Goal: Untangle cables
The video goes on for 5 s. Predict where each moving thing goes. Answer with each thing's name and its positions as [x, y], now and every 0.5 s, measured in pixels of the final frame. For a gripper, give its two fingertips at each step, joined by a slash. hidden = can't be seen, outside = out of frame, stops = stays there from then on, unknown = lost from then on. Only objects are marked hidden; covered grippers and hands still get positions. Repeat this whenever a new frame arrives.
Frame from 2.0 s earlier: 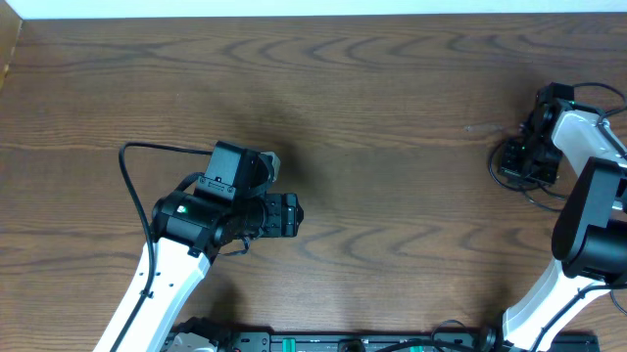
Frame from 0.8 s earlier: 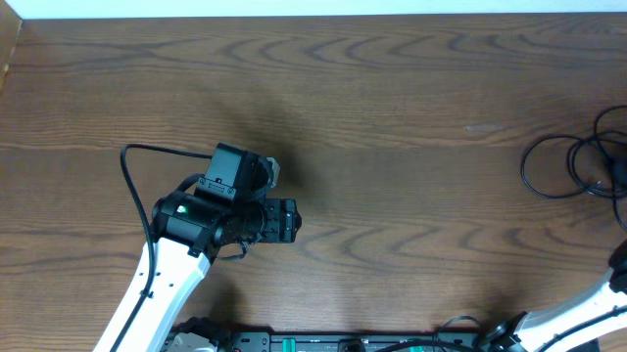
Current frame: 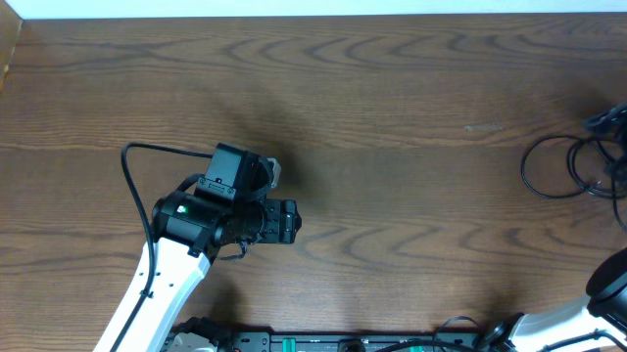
robot's right gripper: [587, 124]/[610, 165] [588, 183]/[613, 231] [601, 199]/[625, 250] [592, 200]/[619, 243] [580, 205]/[611, 243] [588, 193]/[623, 234] [606, 239]/outside [612, 238]/outside [611, 236]/outside [623, 190]/[623, 190] outside

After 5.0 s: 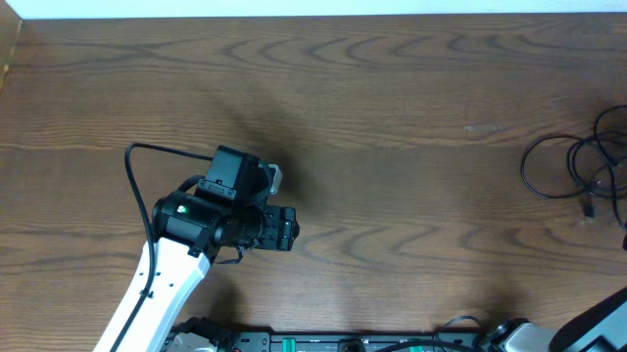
black cable: [587, 165] [583, 170] [579, 175] [581, 185] [586, 173] [579, 173] [576, 174] [576, 174] [587, 176] [601, 171] [605, 169]
robot's right gripper: outside [578, 140]/[588, 174] [552, 141]/[566, 173] [591, 169]/[575, 212] outside [569, 156]/[569, 197] [512, 177]/[512, 177] [508, 185]/[508, 185] [532, 185]/[532, 185] [605, 207]/[605, 207] [601, 184]/[608, 199]

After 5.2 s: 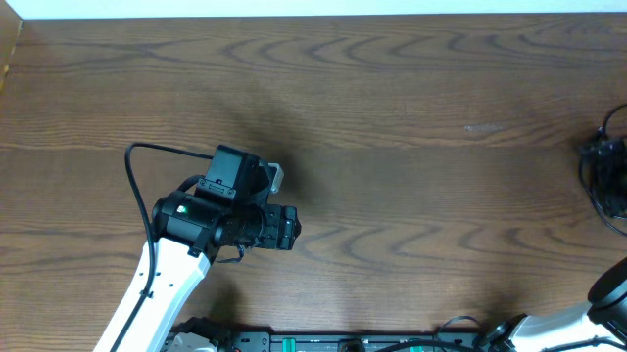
robot's left gripper: [262, 225]/[299, 230] [269, 205]/[305, 211] [264, 192]/[301, 196] [255, 196]/[294, 202] [240, 210]/[284, 219] [238, 216]/[283, 225] [237, 219]/[282, 227] stops
robot's right gripper: [585, 143]/[601, 182] [564, 87]/[606, 107] [495, 162]/[549, 159] [499, 249]/[581, 227] [499, 294]/[574, 283] outside/[565, 337] outside/[588, 341] [496, 346]/[595, 331] [510, 217]/[602, 203] [506, 185]/[575, 180] [501, 183]/[560, 185]

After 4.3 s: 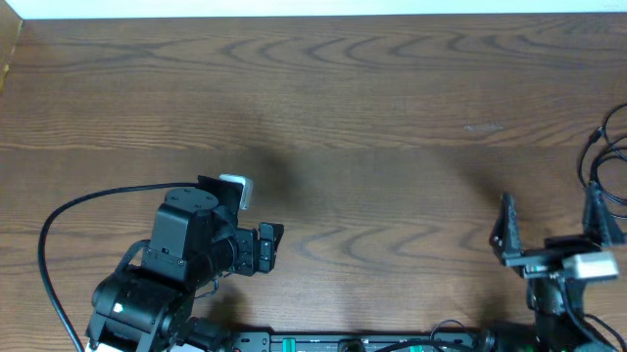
robot's left gripper: [237, 221]/[282, 230] [237, 221]/[282, 230] [236, 223]/[281, 232] [236, 223]/[281, 232] [236, 223]/[281, 232] [236, 223]/[281, 232] [237, 217]/[283, 227] [240, 209]/[285, 218] [255, 192]/[298, 203] [261, 189]/[301, 204] [222, 188]/[264, 195]
robot's right gripper: [507, 191]/[585, 181] [505, 182]/[567, 182] [489, 194]/[541, 199] [488, 195]/[539, 202] [488, 195]/[538, 202] [465, 199]/[515, 198] [459, 200]/[509, 198] stops

